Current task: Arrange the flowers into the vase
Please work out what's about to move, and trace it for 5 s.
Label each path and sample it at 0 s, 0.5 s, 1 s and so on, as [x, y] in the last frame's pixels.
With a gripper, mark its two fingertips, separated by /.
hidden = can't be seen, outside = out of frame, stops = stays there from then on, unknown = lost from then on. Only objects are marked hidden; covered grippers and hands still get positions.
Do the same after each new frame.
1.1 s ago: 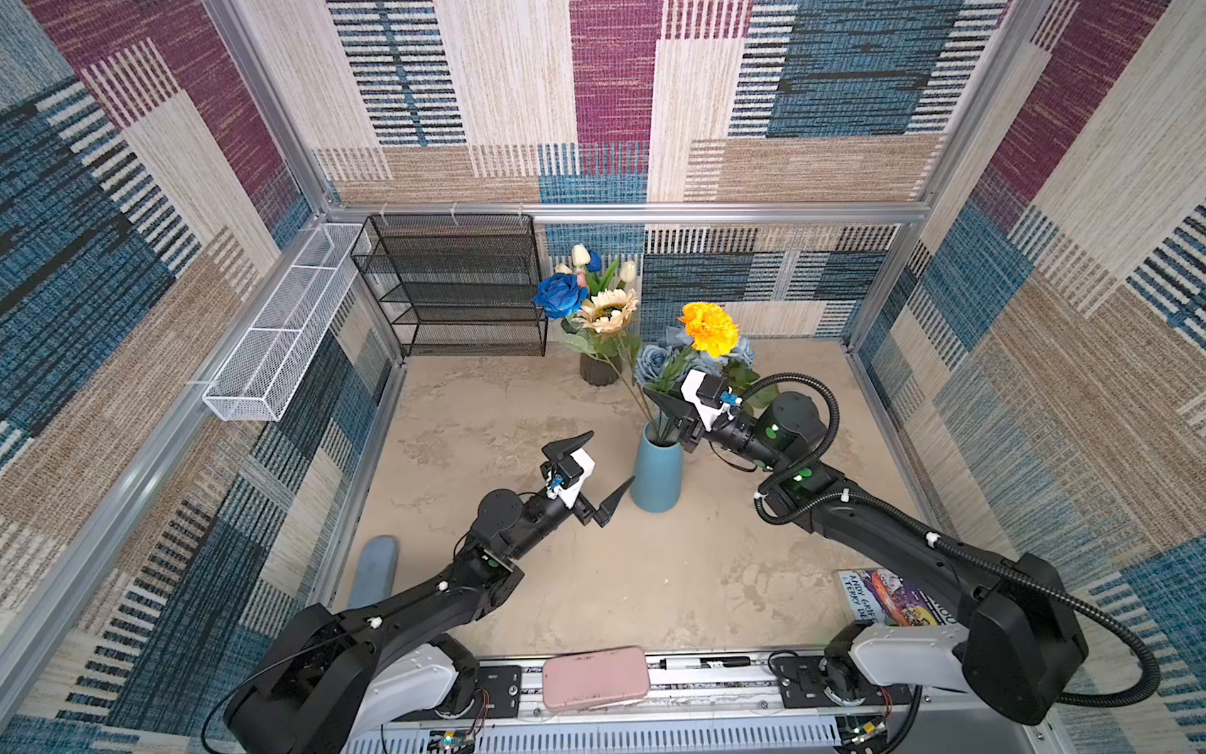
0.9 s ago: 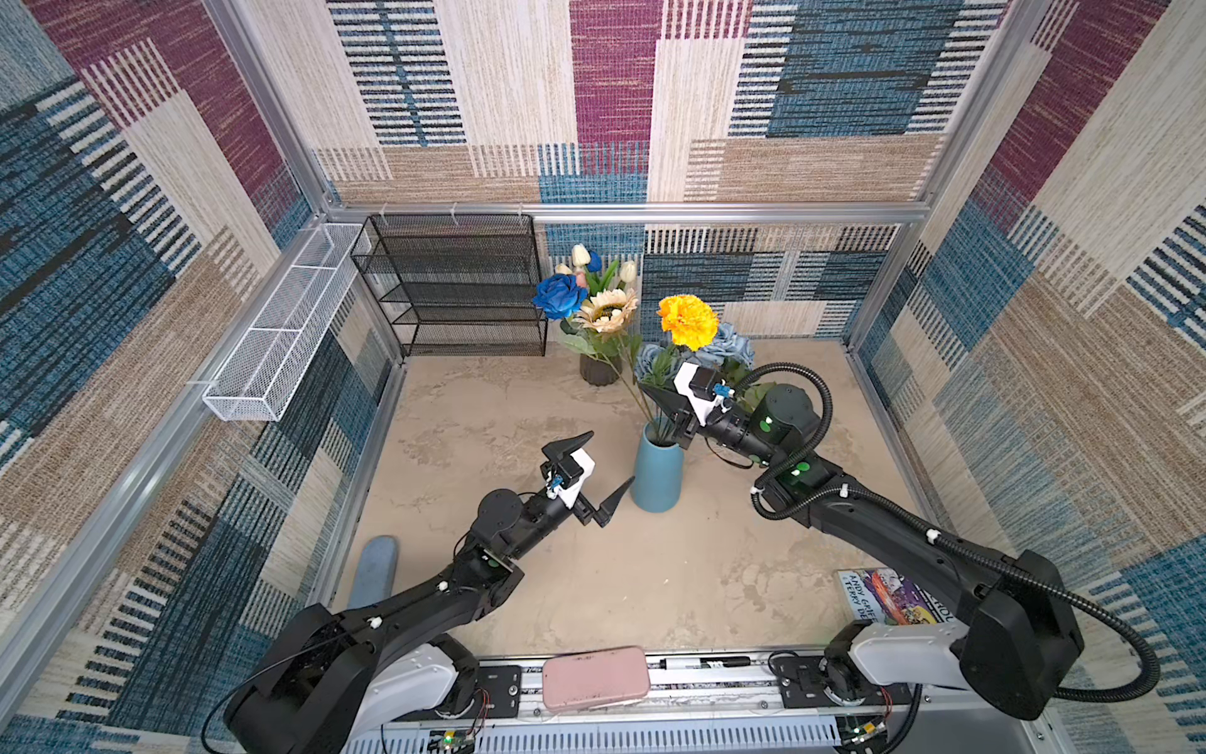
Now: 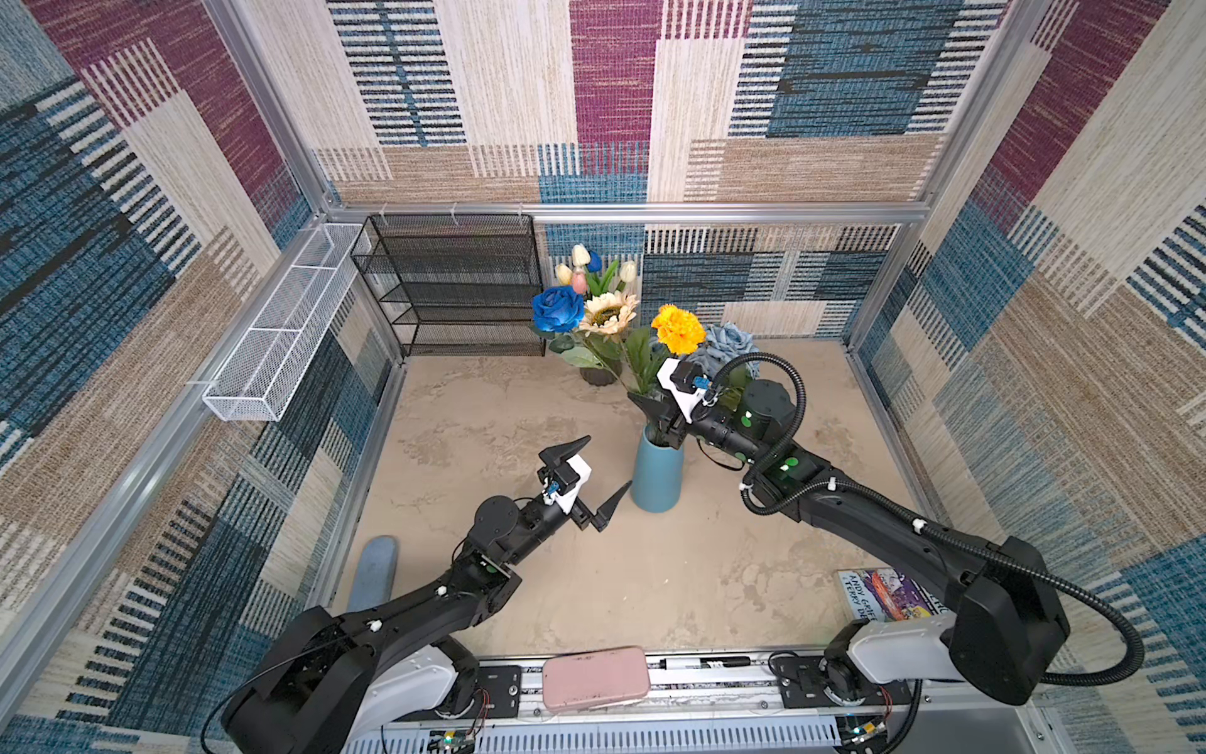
orange flower: [673, 352] [671, 374] [647, 412] [635, 415] [635, 434] [638, 434] [639, 434] [639, 434] [642, 429] [650, 418] [690, 354]
teal vase: [658, 469] [658, 469] [658, 469] [658, 469] [658, 469] [658, 469] [658, 469] [658, 469] [661, 462] [671, 445] [705, 390]
bright blue rose: [584, 347] [584, 338] [584, 339] [585, 338] [590, 332] [590, 332] [590, 332] [590, 332] [587, 333] [579, 335] [629, 277]
cream sunflower: [618, 345] [618, 343] [618, 343] [618, 343] [620, 341] [620, 341] [620, 341] [620, 341] [618, 339] [613, 334] [661, 279]
dusty blue rose bunch: [707, 368] [706, 368] [702, 369] [701, 371] [699, 379] [702, 380] [703, 381] [703, 381] [706, 377] [712, 367] [748, 311]
robot's right gripper: [628, 394]/[640, 377] [632, 407]/[658, 366] [617, 434]/[646, 382] [622, 422]/[652, 364] [689, 412]/[737, 354] [703, 482]/[743, 445] [687, 506]/[722, 471] [657, 479]/[689, 444] [640, 462]/[667, 432] [653, 433]/[680, 406] [689, 375]/[716, 354]

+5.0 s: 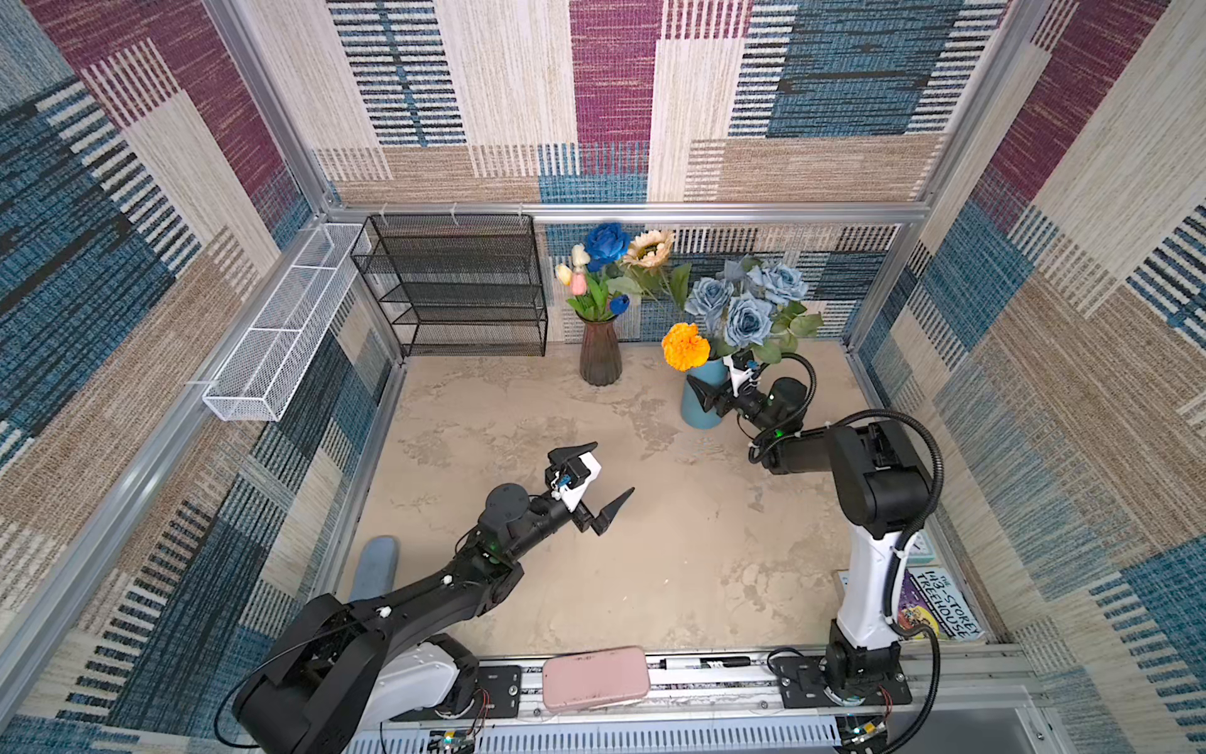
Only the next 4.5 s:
orange flower: [690, 354] [689, 326] [692, 317] [710, 315] [710, 309] stops
teal vase: [705, 390] [707, 362] [710, 354] stops
bright blue rose: [629, 277] [635, 250] [638, 245] [658, 238] stops
cream sunflower: [661, 279] [663, 255] [667, 249] [689, 242] [693, 239] stops
dusty blue rose bunch: [748, 311] [744, 282] [746, 271] [761, 270] stops
robot's left gripper: [597, 446]/[632, 489] [593, 448]/[628, 492] [593, 448]/[627, 491] [595, 444]/[629, 488] [595, 441]/[630, 485] [545, 429]/[590, 457] [443, 457]/[494, 454] [453, 478]/[502, 477] [458, 439]/[505, 441] [459, 450]/[504, 451]
robot's right gripper: [689, 375]/[716, 354] [694, 342]/[720, 323] [696, 338]/[722, 319] [704, 336]/[730, 318] [708, 340]/[740, 320] [721, 357]/[757, 338] [769, 402]/[821, 402] [787, 446]/[839, 450] [777, 434]/[826, 432] [775, 437]/[823, 436]

